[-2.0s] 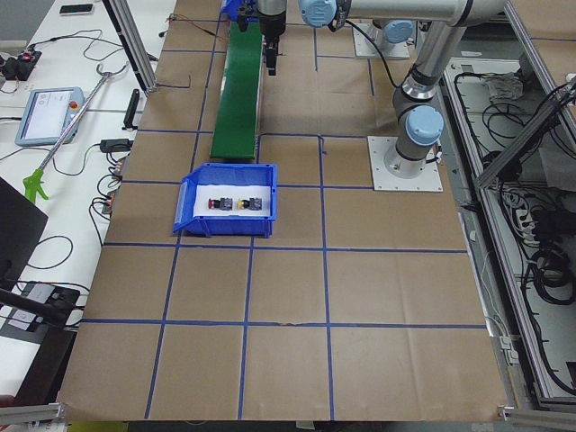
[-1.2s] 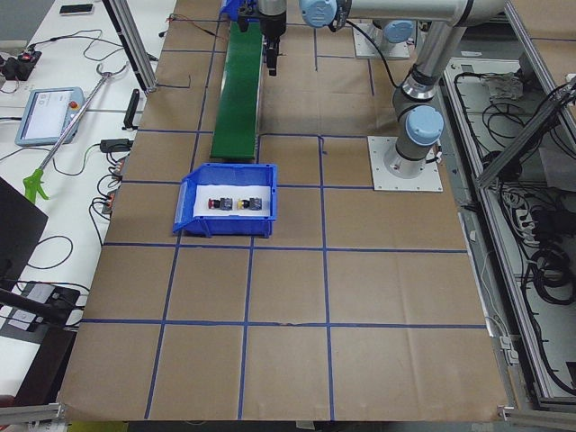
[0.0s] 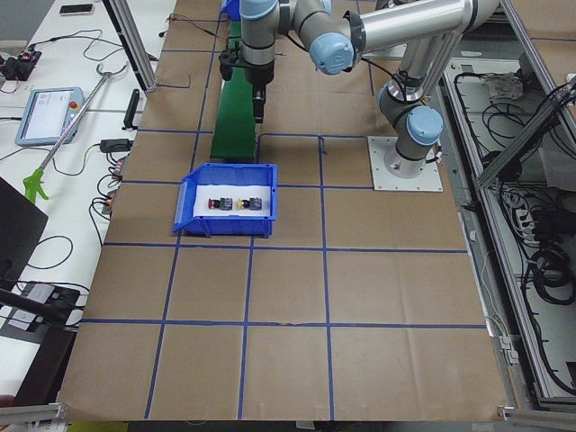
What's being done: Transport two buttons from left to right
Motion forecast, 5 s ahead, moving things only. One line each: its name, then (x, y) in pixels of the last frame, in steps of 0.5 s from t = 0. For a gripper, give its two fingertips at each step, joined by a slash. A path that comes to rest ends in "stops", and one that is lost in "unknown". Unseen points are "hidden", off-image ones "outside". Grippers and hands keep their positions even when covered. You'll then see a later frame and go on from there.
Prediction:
yellow push button: (250, 204) (250, 204) (250, 204) (250, 204) (250, 204) (250, 204) (245, 194) (239, 182) (233, 169) (227, 131) (228, 125)
robot's left gripper: (259, 125)/(260, 103) (260, 170)/(262, 146) (255, 193)/(256, 170) (256, 205)/(257, 183) (257, 214)/(258, 192) (257, 214)/(258, 199) (252, 209)/(253, 199) (247, 195)/(248, 185) (242, 180)/(244, 170) (236, 139)/(237, 130) (237, 125)/(237, 117)

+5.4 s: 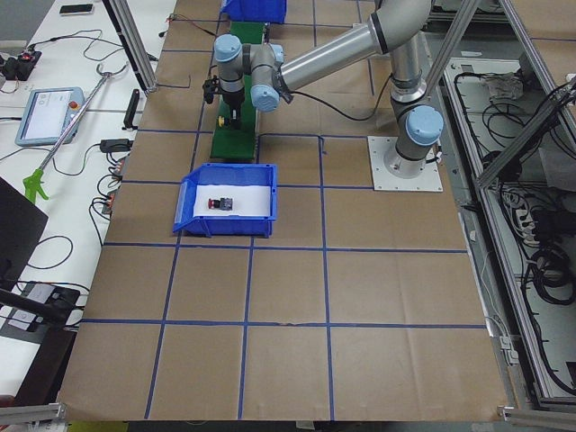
yellow push button: (229, 121) (238, 123) (238, 119) (239, 115) (239, 112) hidden hidden hidden (241, 94) (242, 90) (242, 86)
robot's left gripper: (238, 128)/(238, 120) (246, 129)/(246, 121) (239, 125)/(239, 108) (234, 108)/(233, 89) (229, 120)/(229, 100) (227, 160)/(229, 138) (228, 193)/(230, 170) (223, 206)/(225, 184) (220, 215)/(222, 193) (219, 210)/(222, 192) (219, 205)/(220, 195)

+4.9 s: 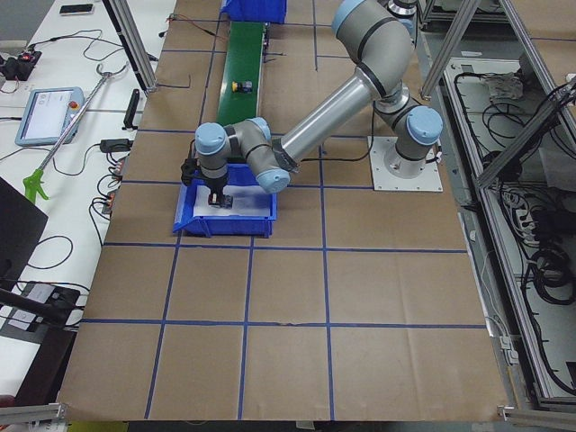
yellow push button: (242, 86) (242, 83) (243, 80) (243, 77) hidden hidden hidden hidden hidden hidden (247, 51)
red push button: (220, 201) (223, 178) (225, 156) (228, 134) (234, 113) (233, 118) (232, 124) (232, 128) (232, 128) (233, 124) (233, 120)
robot's left gripper: (219, 205)/(220, 196) (216, 196)/(218, 186) (222, 175)/(223, 165) (227, 140)/(227, 131) (234, 118)/(234, 109) (237, 120)/(237, 111) (232, 130)/(232, 122) (230, 134)/(230, 126) (227, 134)/(228, 118) (229, 120)/(230, 102) (249, 96)/(249, 77)
robot's right gripper: outside outside outside outside outside outside outside outside outside outside (271, 11)/outside

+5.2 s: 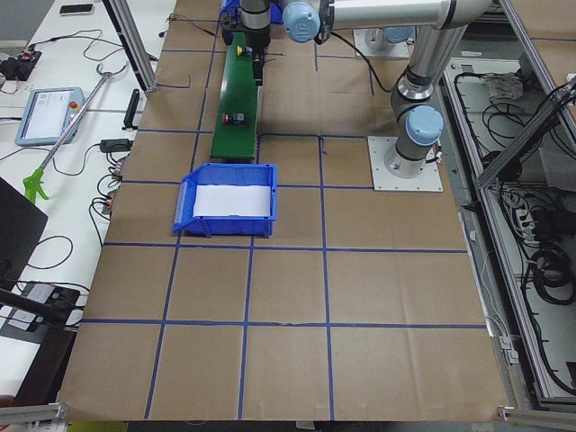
red push button: (233, 118) (234, 114) (234, 110) (235, 106) (235, 102) (236, 98) (236, 94) (237, 90) (237, 86) (238, 83) (238, 79)
robot's left gripper: (260, 85)/(261, 66) (272, 79)/(273, 60) stops
robot's right gripper: (264, 18)/(263, 6) (250, 36)/(250, 24) (248, 48)/(249, 37) (250, 49)/(250, 42) (246, 28)/(246, 22) outside outside outside (269, 4)/outside stops

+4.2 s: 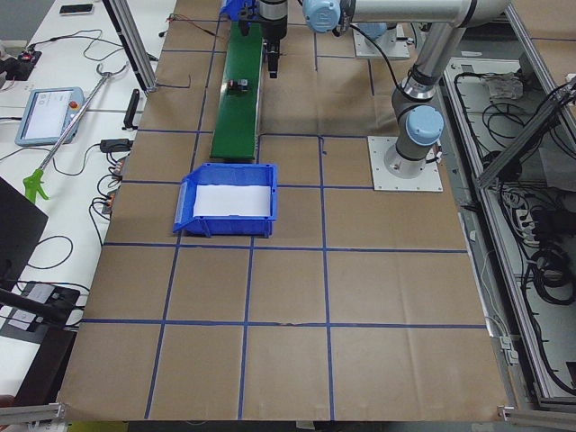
red push button: (238, 85) (238, 81) (239, 78) (239, 73) (239, 69) (240, 65) (240, 62) (241, 58) (241, 55) (242, 51) (242, 48)
robot's right gripper: (269, 7)/(269, 2) (270, 8)/(269, 3) (269, 5)/outside outside outside outside (244, 6)/outside (242, 22)/(242, 13) (245, 34)/(244, 25) (248, 41)/(248, 31) (246, 48)/(247, 38)

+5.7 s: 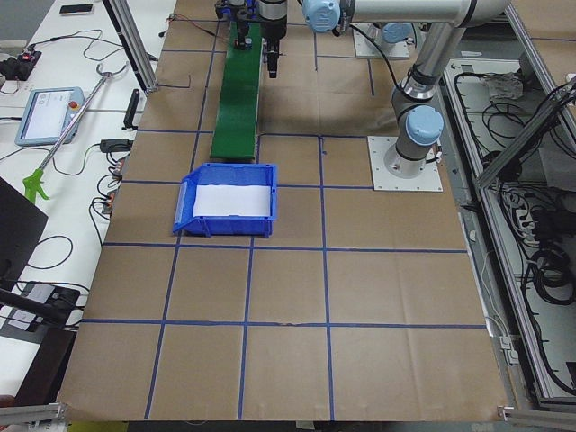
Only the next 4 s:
robot's right gripper: (244, 50)/(244, 42) (244, 25)/(244, 19) outside outside outside (249, 2)/outside (252, 4)/outside (252, 3)/outside outside

